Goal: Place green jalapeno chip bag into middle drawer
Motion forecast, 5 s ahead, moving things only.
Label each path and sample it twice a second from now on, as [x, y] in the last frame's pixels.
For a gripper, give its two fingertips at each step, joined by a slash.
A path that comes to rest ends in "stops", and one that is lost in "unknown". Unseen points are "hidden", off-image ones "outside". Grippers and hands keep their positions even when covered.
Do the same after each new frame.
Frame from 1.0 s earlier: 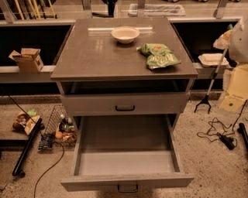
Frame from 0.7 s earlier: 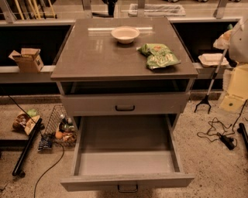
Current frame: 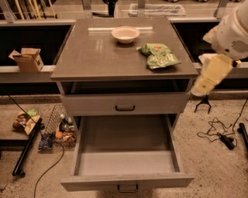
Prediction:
green jalapeno chip bag: [158, 56] [158, 56] [158, 56] [158, 56] [158, 56] [158, 56] [158, 55] [157, 53] [156, 53] [162, 55] [179, 65]
robot gripper with yellow fingers: [196, 94]/[204, 38] [177, 84]/[192, 42] [169, 80]/[187, 43] [165, 80]/[183, 45] [163, 75]/[181, 45] [162, 72]/[181, 47] [164, 68]/[175, 53] [166, 61]/[171, 54] [167, 55]/[168, 52] [176, 52]/[176, 48] [189, 53]/[189, 49]

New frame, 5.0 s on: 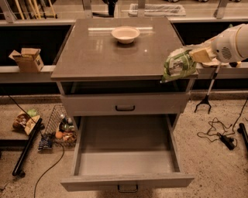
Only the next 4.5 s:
green jalapeno chip bag: [179, 65] [177, 70] [169, 84] [161, 94] [151, 109] [139, 132] [134, 149] [136, 152] [136, 154] [139, 151]
robot gripper with yellow fingers: [189, 53]/[189, 49] [187, 59]/[187, 54] [180, 73]/[180, 68] [173, 84]/[174, 79] [161, 99]/[162, 95] [146, 125]/[148, 121] [141, 144]/[142, 140] [141, 148]/[142, 144] [141, 151]/[143, 147] [142, 153]/[148, 141]

